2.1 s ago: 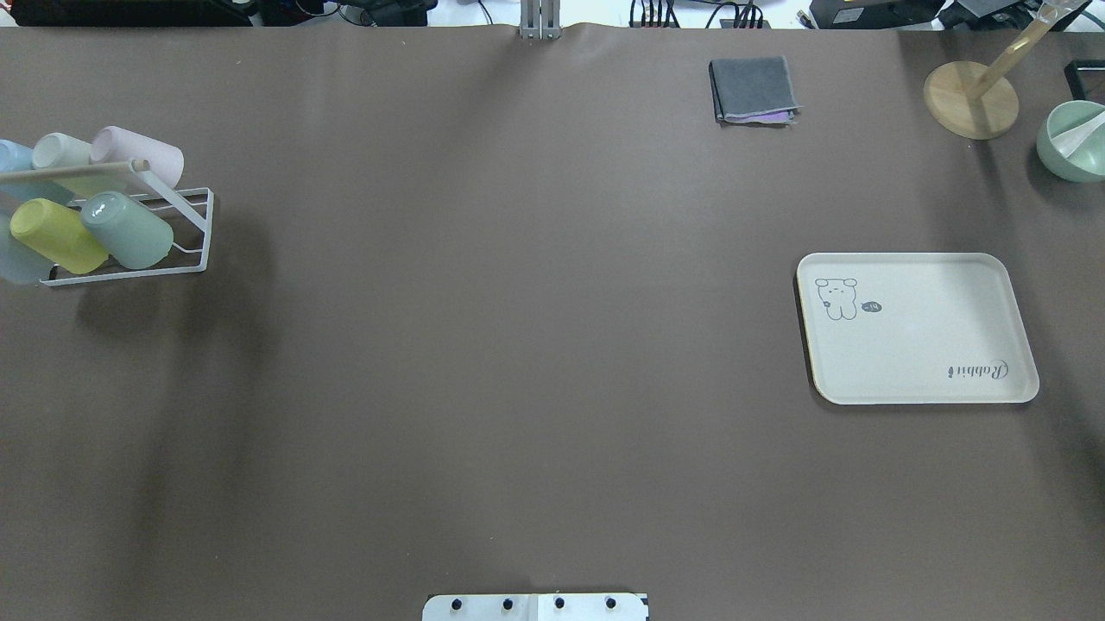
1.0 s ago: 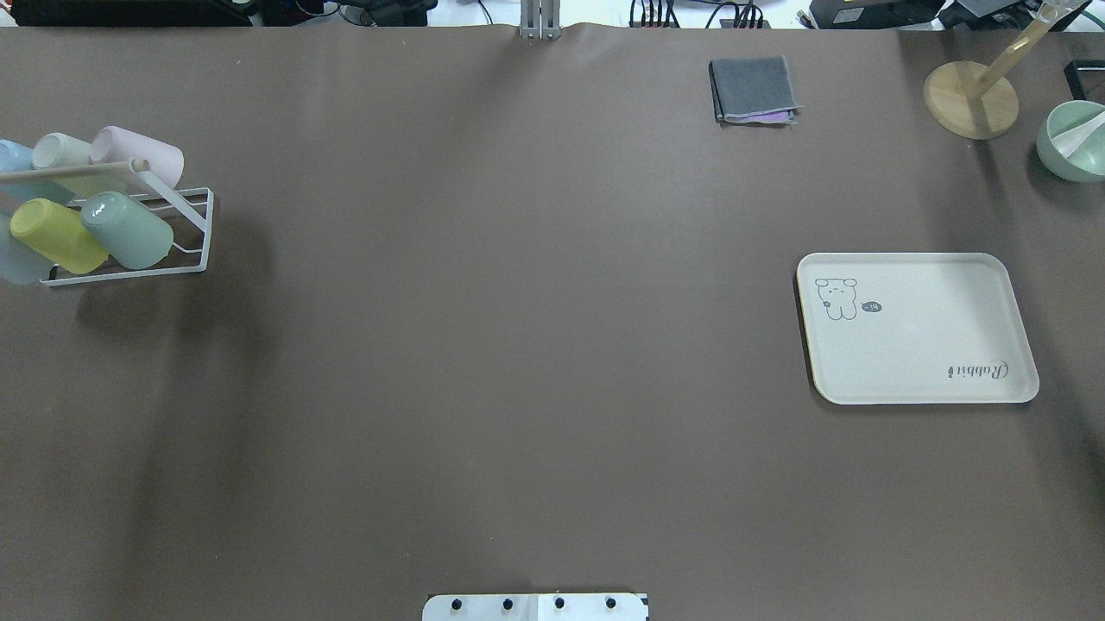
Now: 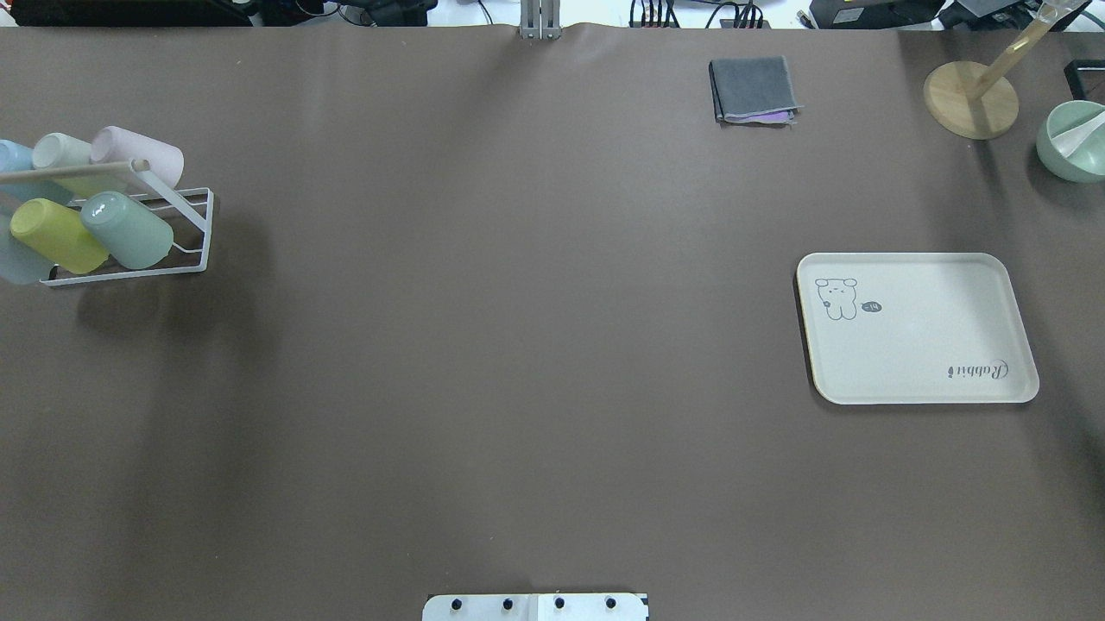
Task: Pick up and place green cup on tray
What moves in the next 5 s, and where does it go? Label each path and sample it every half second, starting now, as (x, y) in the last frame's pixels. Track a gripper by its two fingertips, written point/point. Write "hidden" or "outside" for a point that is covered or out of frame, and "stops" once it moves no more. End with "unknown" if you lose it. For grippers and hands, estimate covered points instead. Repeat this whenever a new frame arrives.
robot's left gripper: outside outside outside outside outside outside/(32, 287) (33, 173)/(57, 251) (73, 143)/(59, 220) (101, 174)/(54, 236) (134, 203)/(71, 251) (164, 216)/(102, 259)
robot's right gripper: outside outside outside outside outside (1060, 244)/outside (1028, 269)/(1094, 278) (1013, 293)/(1070, 300) (995, 308)/(1045, 312) (1004, 319)/(1023, 320) (1004, 314)/(1006, 315)

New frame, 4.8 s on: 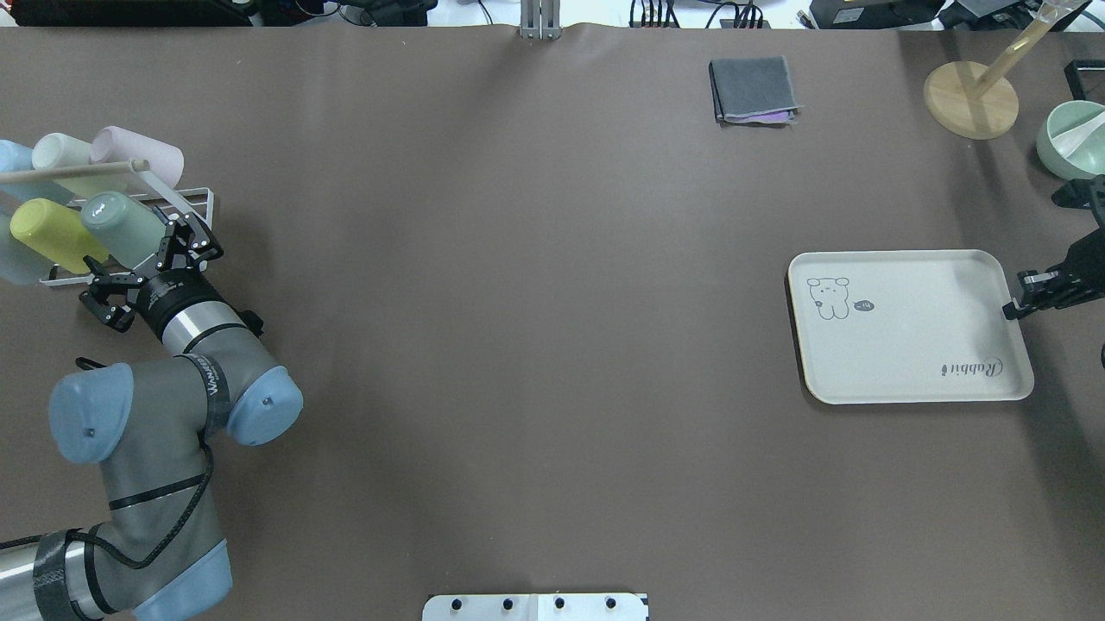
green cup: (126, 229) (126, 229) (126, 229) (126, 229) (126, 229) (126, 229) (123, 228) (119, 227) (110, 217) (99, 201) (87, 186)
white rectangular tray: (910, 326) (881, 320) (770, 313) (646, 306) (566, 338) (546, 357) (537, 364) (528, 373) stops
robot's left gripper: (155, 213)/(91, 258) (169, 218)/(109, 260) (165, 219)/(103, 259) (164, 221)/(103, 260) (167, 220)/(106, 257) (166, 220)/(107, 256) (164, 220)/(110, 253) (156, 221)/(112, 248) (151, 219)/(109, 244) (132, 215)/(87, 241) (116, 193)/(67, 220)
robot's right gripper: (1007, 316)/(1009, 316) (983, 306)/(985, 306) (900, 271)/(902, 271) (754, 265)/(757, 265) (666, 319)/(668, 319) (650, 340)/(653, 341) (645, 344)/(648, 344) (633, 356)/(636, 356) (632, 351)/(647, 352) (707, 289)/(763, 295) (931, 268)/(991, 268)

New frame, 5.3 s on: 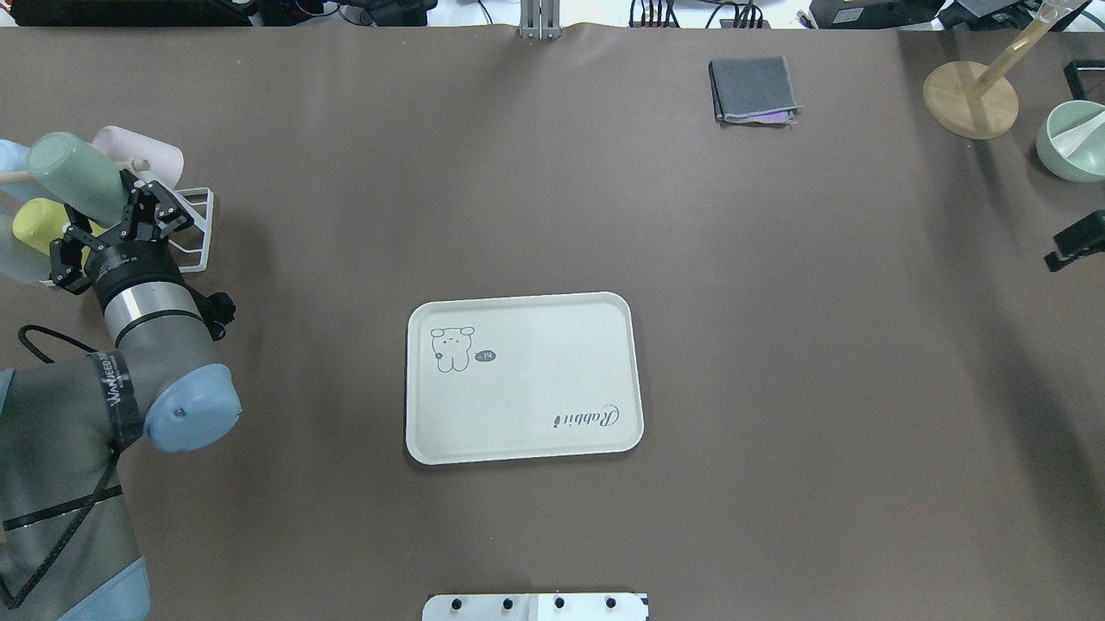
green cup: (81, 178) (135, 138) (183, 110) (236, 119) (321, 155) (424, 223) (499, 287) (514, 318) (512, 337) (510, 349) (511, 356)
robot's left gripper: (127, 176)/(78, 204) (183, 131)/(141, 165) (222, 103)/(191, 144) (269, 106)/(249, 147) (340, 134)/(335, 178) (438, 198)/(444, 247) (498, 260)/(514, 314) (508, 296)/(526, 344) (503, 316)/(520, 359) (503, 334)/(520, 376) (503, 338)/(520, 379)
robot's right gripper: (1053, 267)/outside outside outside outside outside stops

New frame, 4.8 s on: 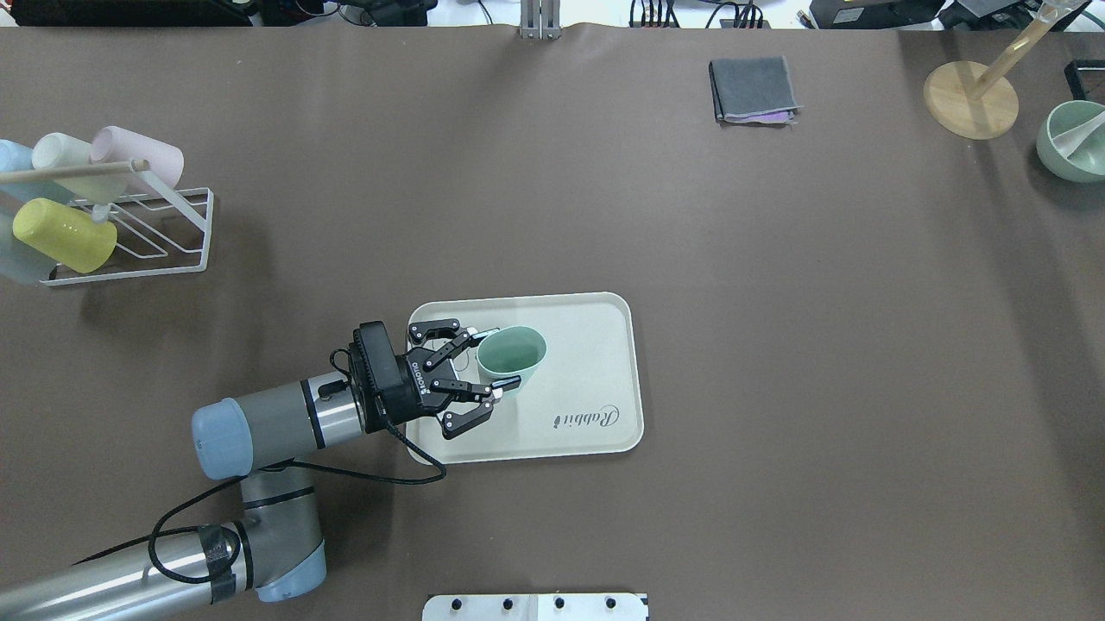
robot's left gripper: (503, 338)/(520, 379) (506, 338)/(524, 380) (514, 340)/(532, 381) (502, 333)/(528, 392) (506, 331)/(532, 390) (518, 302)/(550, 359) (507, 243)/(545, 296) (427, 175)/(471, 224) (308, 125)/(360, 177) (237, 115)/(286, 176) (61, 87)/(127, 135)

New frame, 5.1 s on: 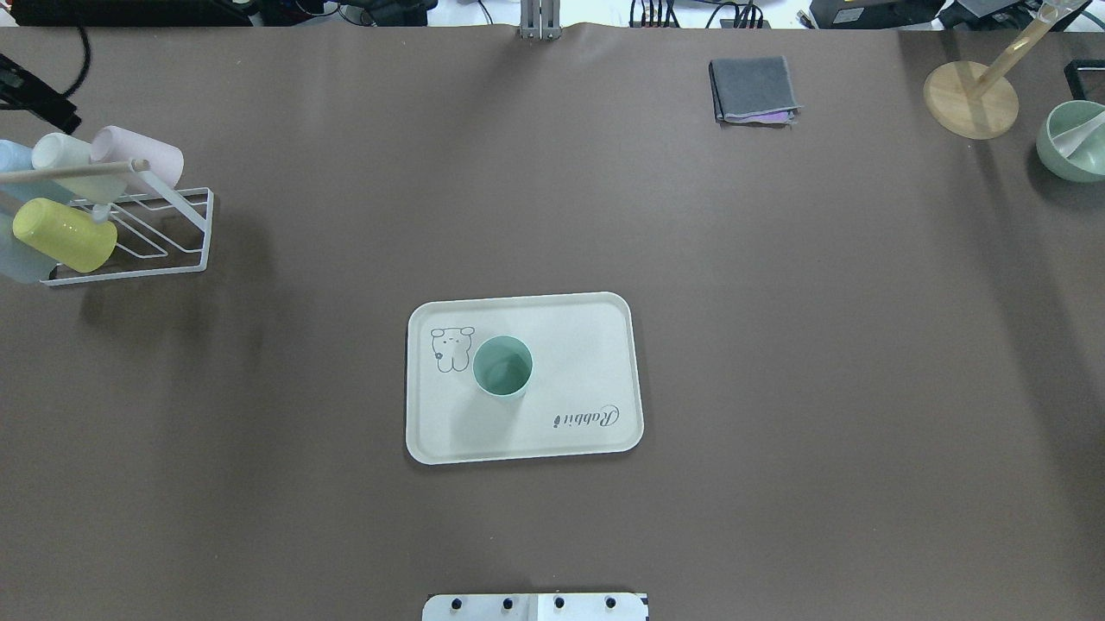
robot's left gripper: (3, 88)/(73, 129) outside outside outside outside outside outside stops

